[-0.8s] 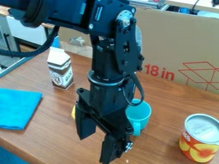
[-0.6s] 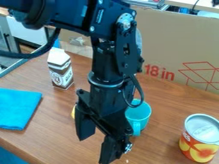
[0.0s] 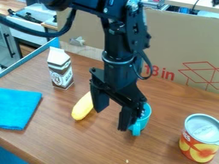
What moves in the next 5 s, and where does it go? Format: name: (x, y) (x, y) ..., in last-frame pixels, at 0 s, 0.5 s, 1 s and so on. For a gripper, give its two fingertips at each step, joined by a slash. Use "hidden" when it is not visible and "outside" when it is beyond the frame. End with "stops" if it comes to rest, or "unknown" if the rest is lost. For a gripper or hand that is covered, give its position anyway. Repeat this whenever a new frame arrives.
black robot gripper: (103, 109)/(123, 129) (113, 102)/(131, 116) (114, 101)/(132, 113) (114, 100)/(131, 110) (115, 105)/(129, 114) (119, 111)/(126, 115) (121, 111)/(125, 113) (127, 137)/(131, 138) (140, 163)/(145, 163) (147, 163)/(156, 163) (143, 160)/(161, 163)

